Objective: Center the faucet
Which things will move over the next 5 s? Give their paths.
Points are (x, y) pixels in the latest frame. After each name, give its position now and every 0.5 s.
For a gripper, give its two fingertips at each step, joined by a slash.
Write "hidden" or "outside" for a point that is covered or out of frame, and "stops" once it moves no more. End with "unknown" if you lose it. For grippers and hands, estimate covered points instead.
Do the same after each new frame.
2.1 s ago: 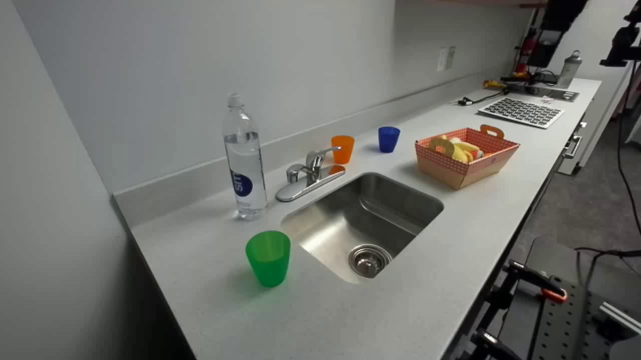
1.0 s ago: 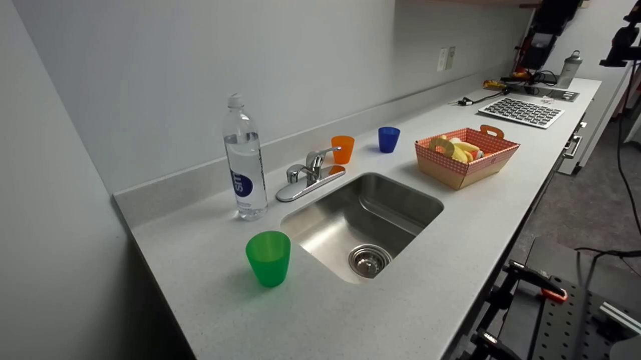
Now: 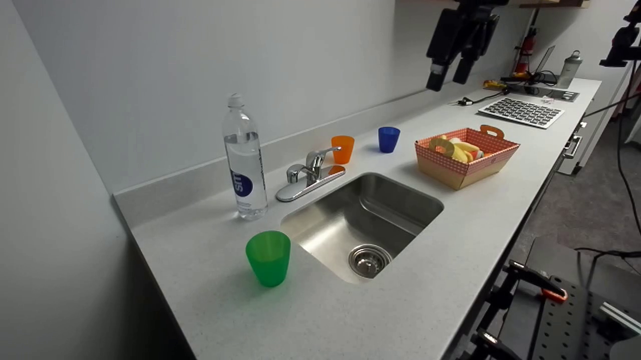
gripper: (458, 82)/(434, 89) (422, 94)/(384, 99) (407, 106)/(363, 109) (406, 105)/(363, 108) (404, 109)/(362, 113) (369, 117)/(329, 118) (323, 136)/(283, 138) (301, 143)/(262, 145) (297, 142)/(260, 142) (292, 145)/(254, 142) (292, 147)/(256, 145)

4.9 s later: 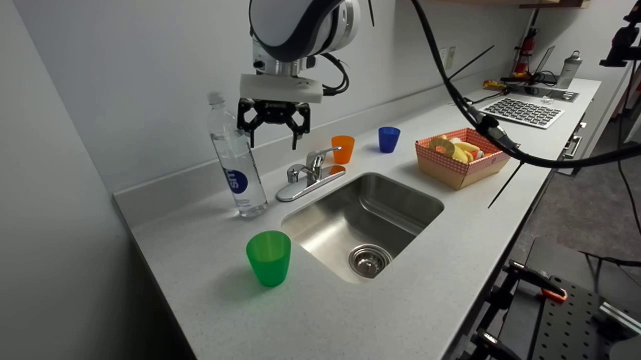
gripper: (293, 146)/(255, 145) (282, 150)/(266, 150) (280, 152)/(279, 152) (282, 151)/(282, 151) (289, 174)/(280, 174) (283, 176)/(271, 177) (277, 181)/(276, 181) (278, 157)/(278, 157) (281, 138)/(280, 138) (293, 154)/(293, 154) (297, 159)/(297, 159)

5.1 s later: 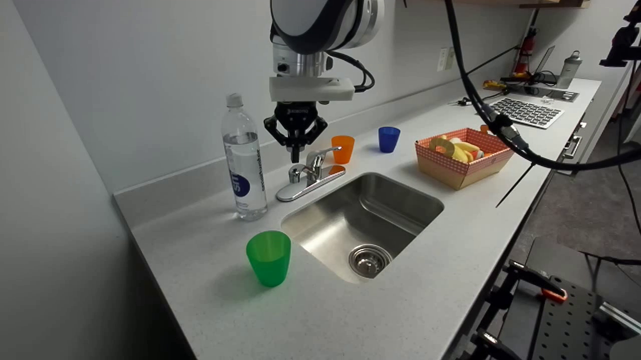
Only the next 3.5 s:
chrome faucet spout: (301, 173) (301, 173) (308, 173) (316, 173) (327, 172) (338, 169) (344, 167) (344, 167)
gripper: (296, 160)/(296, 160) (290, 164)/(290, 164) (286, 172)/(286, 172) (303, 174)/(303, 174) (323, 172)/(323, 172) (335, 170)/(335, 170) (340, 157)/(340, 157) (348, 125)/(348, 125)

